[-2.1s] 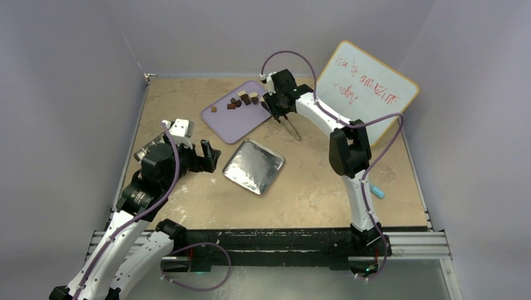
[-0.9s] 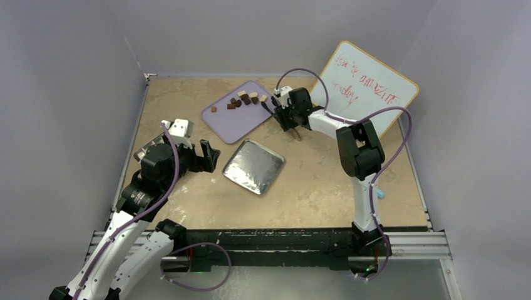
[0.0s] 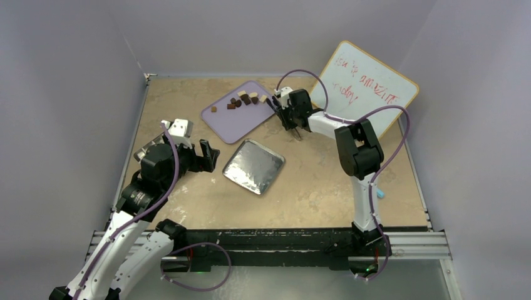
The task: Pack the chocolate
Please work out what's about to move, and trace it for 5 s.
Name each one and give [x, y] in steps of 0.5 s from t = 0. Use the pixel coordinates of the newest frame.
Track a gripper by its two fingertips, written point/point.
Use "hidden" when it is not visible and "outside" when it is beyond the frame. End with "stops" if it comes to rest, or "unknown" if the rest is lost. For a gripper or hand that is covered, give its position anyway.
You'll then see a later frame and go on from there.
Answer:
black-tipped metal tongs: [284, 119] [288, 108] [254, 132] [254, 135] [252, 142] [256, 130] [267, 116] [272, 110] stops
robot's left gripper: [195, 146]/[218, 150] [205, 142]/[227, 143] [219, 119]/[240, 117] [212, 117]/[234, 114] [209, 125]/[231, 122] [201, 128]/[224, 127] [198, 146]/[221, 148] stops
robot's right gripper: [284, 124]/[289, 121] [286, 114]/[290, 112] [253, 137]/[256, 134] [249, 138]/[252, 135] [249, 142]/[252, 139] [253, 137]/[257, 134] [267, 121]/[273, 118] [271, 113]/[278, 109] stops

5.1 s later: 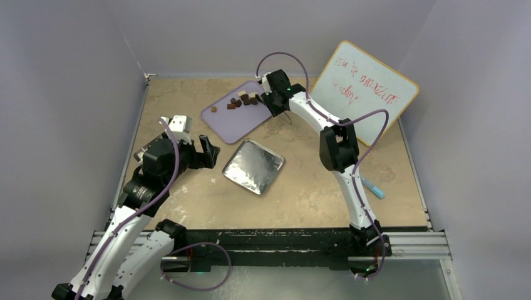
black-tipped metal tongs: [275, 108] [276, 109] [276, 110] [257, 115] [238, 121] [213, 140] [188, 159] stops
white chocolate piece: [263, 99] [263, 98] [263, 98] [241, 100] [219, 103] [193, 121] [168, 140] hidden hidden hidden hidden
robot's left gripper: [194, 145]/[218, 148] [193, 145]/[216, 147] [191, 144]/[214, 146] [183, 143]/[208, 144] [172, 143]/[197, 143] [153, 136]/[180, 137] [150, 141]/[176, 142] stops
robot's right gripper: [274, 113]/[281, 108] [276, 114]/[281, 111] [279, 115]/[283, 112] [274, 109]/[279, 106] [237, 125]/[242, 122] [197, 146]/[201, 142] [186, 165]/[189, 161] [185, 166]/[189, 162] [183, 167]/[188, 161] stops

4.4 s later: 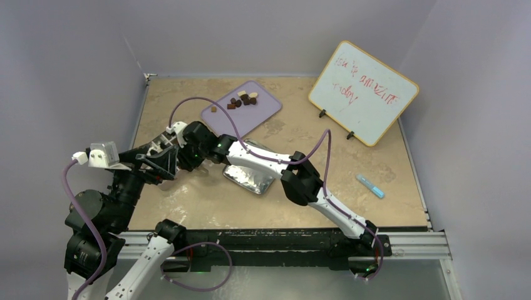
black-tipped metal tongs: [185, 160] [185, 159] [185, 159] [185, 158] [185, 158] [185, 158] [186, 154] [202, 148] [235, 145] [254, 148] [253, 152]
robot's left gripper: [149, 143]/[175, 144] [149, 143]/[175, 143] [149, 143]/[176, 143] [150, 143]/[177, 144] [149, 143]/[176, 144] [148, 144]/[174, 144] [147, 144]/[173, 144] [154, 145]/[179, 144] [197, 143]/[217, 145] [225, 141]/[235, 162] [236, 145]/[238, 165]
robot's right gripper: [181, 167]/[187, 160] [181, 166]/[186, 160] [184, 163]/[189, 158] [186, 162]/[189, 158] [186, 159]/[189, 155] [186, 160]/[189, 156] [188, 159]/[188, 159] [189, 139]/[189, 139] [238, 141]/[238, 141] [260, 146]/[260, 146] [254, 152]/[254, 152]

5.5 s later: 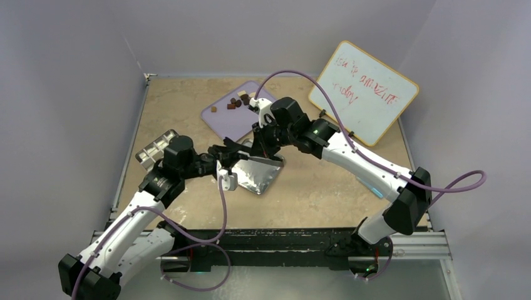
black-tipped metal tongs: [253, 154] [256, 151] [257, 155] [260, 157] [259, 157] [259, 156] [259, 156] [260, 154] [260, 146] [267, 128] [265, 116]
robot's left gripper: [241, 151]/[241, 156] [239, 151]/[239, 157] [243, 152]/[243, 158] [247, 155]/[246, 160] [247, 154]/[245, 159] [246, 154]/[245, 159] [246, 153]/[245, 158] [247, 151]/[246, 158] [235, 129]/[248, 157] [213, 130]/[237, 140] [188, 136]/[216, 144]
robot's right gripper: [251, 152]/[251, 152] [256, 147]/[256, 146] [258, 144]/[268, 138] [255, 162]/[268, 152] [253, 164]/[261, 158] [253, 164]/[259, 159] [255, 167]/[261, 162] [257, 164]/[261, 160] [264, 153]/[268, 150] [270, 134]/[277, 129] [267, 124]/[273, 121]

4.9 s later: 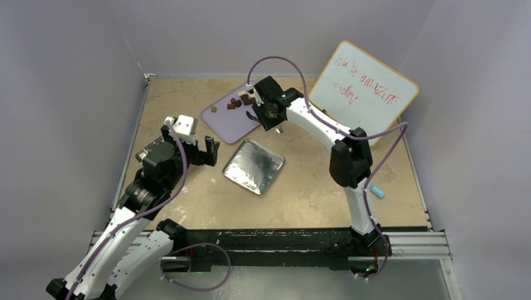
black-tipped metal tongs: [265, 119] [268, 108] [269, 105] [267, 108] [266, 110] [260, 106] [236, 115] [188, 147] [178, 158] [174, 163] [173, 165]
dark chocolate piece: [253, 101] [253, 101] [253, 101] [253, 100] [252, 100] [246, 92] [218, 99] [163, 134] [154, 145] hidden hidden
robot's left gripper: [190, 135]/[218, 142] [189, 138]/[217, 145] [187, 138]/[214, 145] [186, 138]/[214, 145] [186, 138]/[213, 145] [185, 138]/[212, 144] [164, 127]/[194, 134] [139, 130]/[170, 137] [137, 135]/[167, 143] stops
robot's right gripper: [267, 128]/[273, 124] [268, 116]/[275, 113] [268, 114]/[274, 111] [268, 118]/[273, 115] [267, 117]/[271, 114] [267, 114]/[271, 112] [239, 119]/[243, 116] [190, 157]/[193, 153] [180, 167]/[183, 163] [178, 174]/[181, 171] [175, 175]/[178, 171]

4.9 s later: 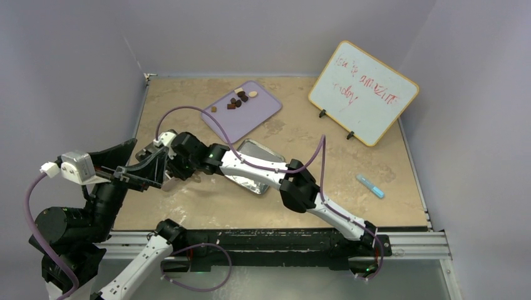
black-tipped metal tongs: [173, 165] [173, 167] [175, 165] [180, 153] [206, 142] [228, 140] [234, 139] [235, 140] [237, 140] [245, 132] [251, 124]
robot's left gripper: [136, 137]/[165, 145] [135, 138]/[165, 146] [136, 138]/[166, 146] [130, 139]/[161, 147] [158, 143]/[185, 143] [191, 138]/[215, 136] [199, 139]/[223, 137] [197, 134]/[221, 132] [204, 136]/[227, 133] [198, 134]/[222, 133] [183, 136]/[209, 140]
robot's right gripper: [175, 174]/[178, 171] [176, 179]/[180, 174] [176, 179]/[180, 174] [179, 161]/[183, 156] [215, 150]/[220, 145] [228, 149]/[232, 145] [234, 147]/[238, 142] [234, 154]/[239, 149] [236, 151]/[240, 147] [238, 147]/[243, 143] [252, 130]/[257, 126]

